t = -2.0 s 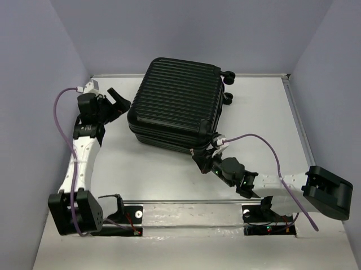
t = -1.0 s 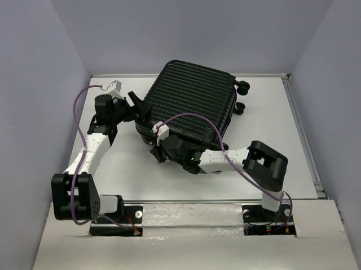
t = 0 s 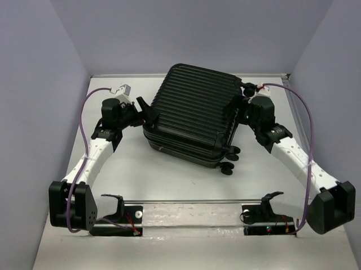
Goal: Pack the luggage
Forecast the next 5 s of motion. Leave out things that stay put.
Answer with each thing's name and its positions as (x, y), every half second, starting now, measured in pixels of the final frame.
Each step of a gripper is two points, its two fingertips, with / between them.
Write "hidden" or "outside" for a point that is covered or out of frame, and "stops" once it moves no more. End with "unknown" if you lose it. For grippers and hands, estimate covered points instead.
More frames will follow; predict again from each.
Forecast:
black ribbed suitcase: (193, 115) (186, 108) (180, 110) (179, 109) (180, 108) (180, 108) (181, 108) (185, 106) stops
robot's left gripper: (147, 116)/(159, 113) (146, 127)/(160, 124) (164, 150)/(175, 150) (163, 134)/(176, 133) (155, 146)/(163, 145) (164, 152)/(168, 152) (171, 154)/(174, 153) (181, 154)/(184, 153) (175, 137)/(186, 135) (130, 77)/(141, 69) (128, 66)/(134, 57)
robot's right gripper: (224, 109)/(241, 113) (205, 90)/(218, 90) (188, 72)/(197, 74) (205, 112)/(205, 112) (203, 154)/(208, 150) (196, 153)/(200, 148) (193, 152)/(193, 152) (181, 165)/(182, 165) (169, 165)/(179, 160) (206, 153)/(206, 153) (222, 137)/(222, 137)

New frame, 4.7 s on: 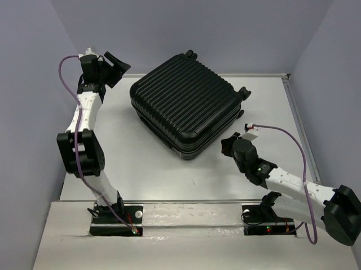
black ribbed suitcase: (187, 105) (187, 106) (182, 108) (176, 112) (179, 116) (180, 117) (180, 117) (180, 117) (181, 116) (185, 111) (189, 111)
robot's left gripper: (122, 76)/(130, 65) (143, 79)/(146, 71) (149, 101)/(151, 93) (133, 129)/(134, 120) (125, 129)/(132, 118) (129, 129)/(137, 123) (132, 151)/(140, 146) (135, 155)/(142, 151) (140, 152)/(145, 148) (163, 153)/(168, 150) (167, 159)/(172, 155)
robot's right gripper: (222, 139)/(222, 139) (225, 133)/(225, 133) (224, 124)/(224, 124) (214, 107)/(223, 109) (216, 78)/(228, 84) (228, 112)/(229, 112) (230, 142)/(236, 142) (227, 140)/(230, 139) (226, 139)/(226, 139) (177, 163)/(177, 163) (170, 167)/(170, 167)

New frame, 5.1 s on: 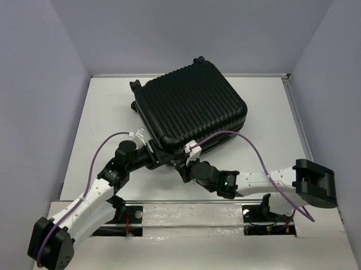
black ribbed suitcase: (190, 111) (192, 110) (193, 110) (193, 110) (193, 110) (187, 113) (167, 114) (170, 114) (172, 116) (178, 115) (195, 107)
robot's left gripper: (168, 158)/(173, 155) (178, 151)/(189, 145) (125, 98)/(135, 87) (141, 90)/(147, 79) (148, 86)/(151, 77) (138, 98)/(142, 88) (116, 123)/(120, 115) (122, 126)/(128, 119) (121, 126)/(128, 119) (135, 136)/(141, 132) (171, 143)/(177, 140)
robot's right gripper: (174, 167)/(174, 167) (177, 163)/(177, 163) (177, 189)/(186, 180) (178, 194)/(187, 186) (181, 193)/(190, 185) (197, 164)/(210, 161) (205, 138)/(214, 135) (203, 161)/(209, 156) (201, 160)/(201, 160) (182, 160)/(182, 160) (185, 159)/(185, 159)

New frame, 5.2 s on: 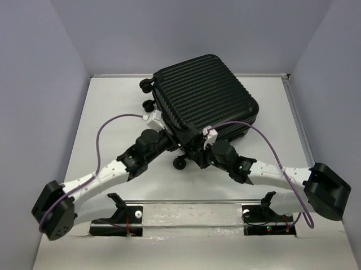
black ribbed suitcase: (202, 103) (210, 103) (206, 101) (190, 104) (184, 107) stops
robot's left gripper: (185, 137)/(193, 134) (197, 136)/(205, 131) (190, 128)/(196, 121) (191, 142)/(196, 137) (181, 141)/(189, 136) (170, 140)/(180, 138) (163, 159)/(167, 158) (172, 155)/(175, 155) (183, 152)/(186, 152) (181, 147)/(185, 147) (182, 147)/(186, 148)
robot's right gripper: (189, 157)/(189, 157) (184, 145)/(184, 145) (173, 133)/(174, 133) (175, 154)/(184, 154) (184, 158)/(195, 155) (174, 155)/(189, 149) (171, 154)/(187, 149) (178, 150)/(188, 148) (180, 151)/(190, 148) stops

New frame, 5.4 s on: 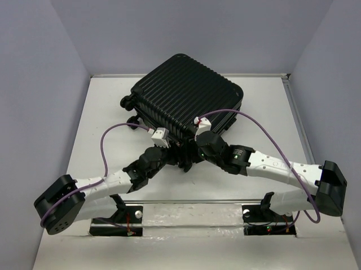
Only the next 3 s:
black ribbed suitcase: (186, 106) (186, 106) (187, 105) (185, 106) (182, 107) (178, 110) (178, 110)
robot's left gripper: (179, 148)/(187, 149) (180, 146)/(187, 147) (185, 145)/(185, 145) (180, 144)/(180, 144) (142, 138)/(151, 135) (134, 132)/(149, 129) (107, 146)/(120, 146)
robot's right gripper: (180, 153)/(190, 149) (180, 153)/(190, 149) (181, 153)/(191, 149) (185, 152)/(195, 148) (181, 156)/(191, 152) (163, 166)/(180, 155) (223, 145)/(236, 137)

